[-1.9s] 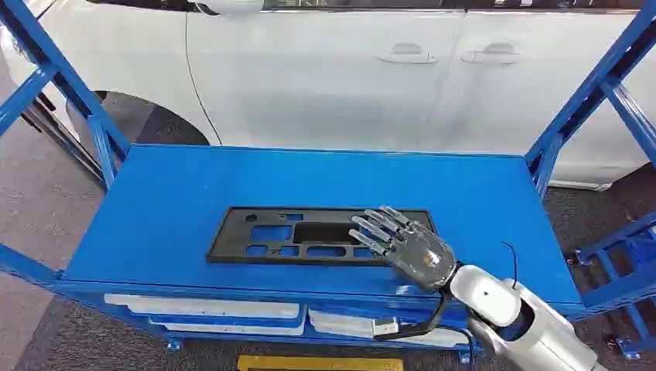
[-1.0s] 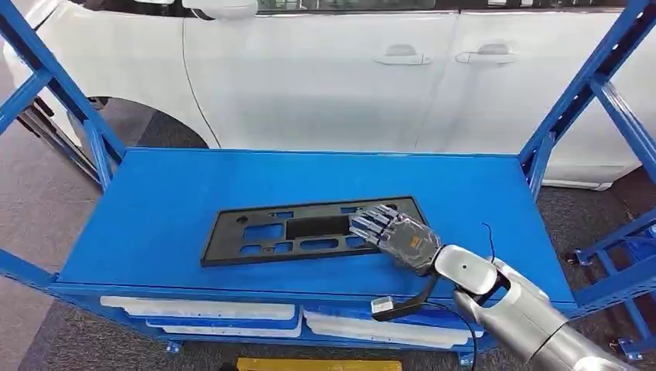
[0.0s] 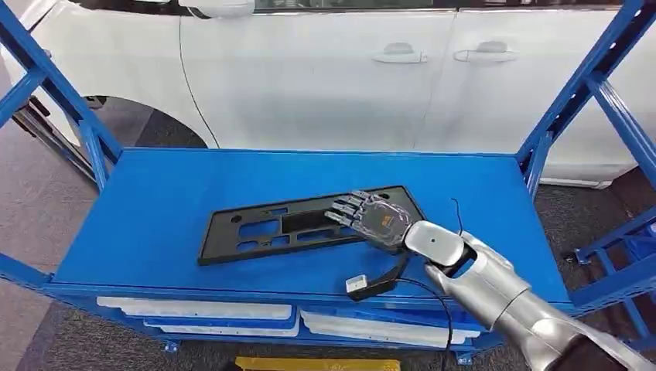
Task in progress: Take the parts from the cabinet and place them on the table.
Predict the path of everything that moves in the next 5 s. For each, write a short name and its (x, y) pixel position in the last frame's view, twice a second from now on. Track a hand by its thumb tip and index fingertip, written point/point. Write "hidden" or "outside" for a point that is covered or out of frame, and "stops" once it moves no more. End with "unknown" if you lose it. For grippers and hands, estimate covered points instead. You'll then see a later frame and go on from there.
black plastic license plate bracket: (312, 223) (327, 218) (340, 198) (339, 120) (327, 60) (312, 51) (279, 88) (274, 108) (281, 109) (292, 123) (309, 131)
right robot hand: (347, 233)/(326, 213) (349, 228)/(336, 219) (359, 206)/(348, 202) (372, 135)/(363, 126) (377, 87)/(376, 69) (379, 69)/(365, 64) (347, 109)/(329, 109) (341, 131)/(322, 131) (346, 131)/(328, 133) (354, 149)/(337, 149) (364, 161)/(349, 161)

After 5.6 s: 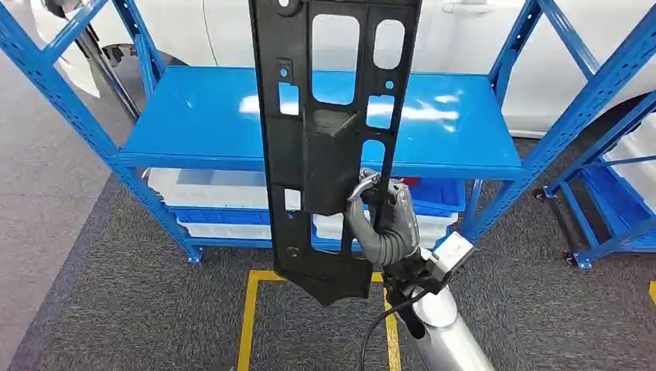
black plastic license plate bracket: (331, 141) (333, 149) (333, 156) (343, 159) (355, 164) (363, 169) (378, 170) (391, 166) (388, 167) (384, 165) (380, 157)
right robot hand: (377, 176)/(363, 176) (379, 181)/(365, 181) (377, 186)/(364, 186) (384, 190)/(372, 190) (395, 196)/(383, 194) (402, 204)/(390, 201) (414, 208)/(402, 204) (425, 208)/(413, 203) (424, 207)/(411, 203) (422, 205)/(409, 201) (422, 196)/(408, 192)

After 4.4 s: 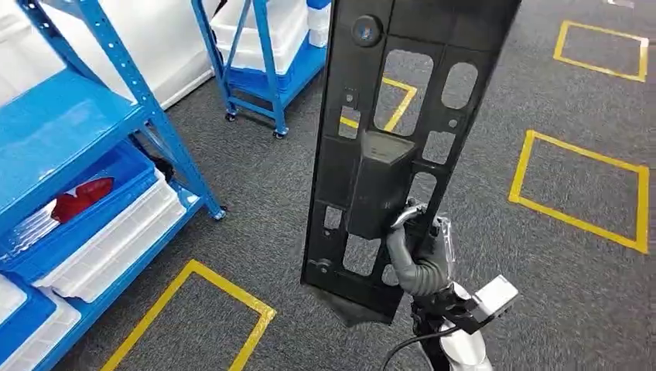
black plastic license plate bracket: (386, 167) (379, 159) (380, 148) (383, 135) (389, 119) (383, 115) (379, 109) (376, 107) (368, 109) (366, 107) (362, 107)
right robot hand: (423, 207)/(410, 203) (420, 199)/(407, 194) (426, 189)/(411, 185) (428, 180)/(413, 174) (433, 167)/(417, 162) (428, 161)/(412, 157) (426, 154)/(409, 150) (421, 152)/(406, 148) (417, 152)/(400, 149) stops

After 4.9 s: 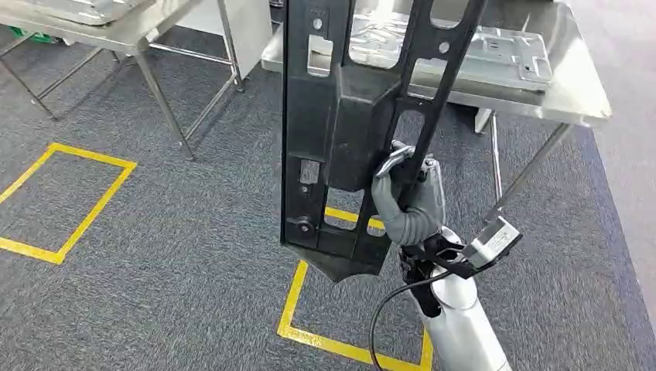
black plastic license plate bracket: (362, 107) (361, 107) (363, 106) (367, 103) (369, 105) (373, 104) (374, 103) (366, 104) (346, 99) (349, 102) (350, 104)
right robot hand: (413, 150)/(397, 147) (412, 150)/(395, 147) (413, 150)/(396, 146) (416, 150)/(399, 146) (416, 152)/(401, 148) (420, 152)/(404, 147) (421, 152)/(405, 147) (412, 150)/(397, 147) (397, 139)/(381, 136) stops

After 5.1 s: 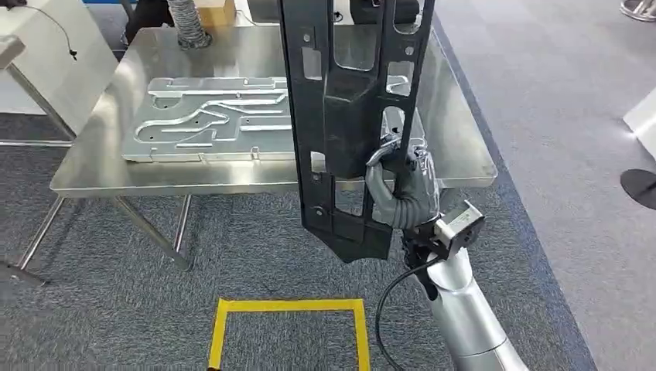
black plastic license plate bracket: (351, 105) (352, 105) (346, 113) (338, 116) (324, 109) (318, 93) (317, 85) (316, 83) (314, 83) (313, 82) (309, 87)
right robot hand: (400, 142)/(385, 139) (401, 141)/(386, 139) (393, 148)/(380, 146) (385, 150)/(374, 150) (376, 141)/(366, 141) (372, 123)/(362, 123) (371, 115)/(361, 115) (370, 113)/(360, 113) (369, 114)/(359, 114) (367, 113)/(358, 113) (363, 115)/(355, 114)

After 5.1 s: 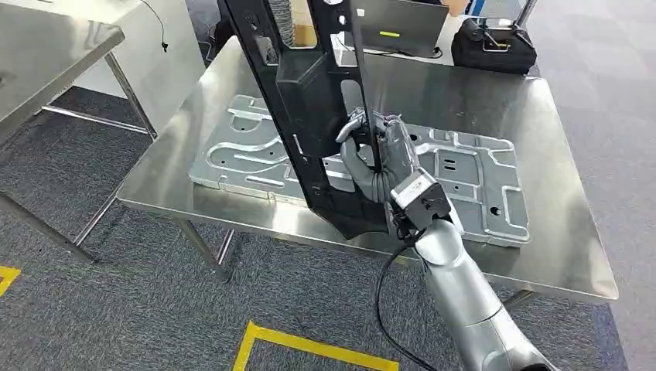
black plastic license plate bracket: (309, 88) (306, 89) (303, 96) (317, 92) (328, 111) (333, 141) (326, 177) (316, 200) (328, 197) (319, 197) (332, 198)
right robot hand: (362, 116)/(355, 114) (355, 118)/(353, 113) (350, 125)/(356, 115) (357, 120)/(361, 105) (367, 130)/(360, 114) (366, 155)/(358, 141) (355, 188)/(345, 169) (351, 185)/(332, 159) (355, 182)/(339, 135) (407, 106)/(398, 39) outside

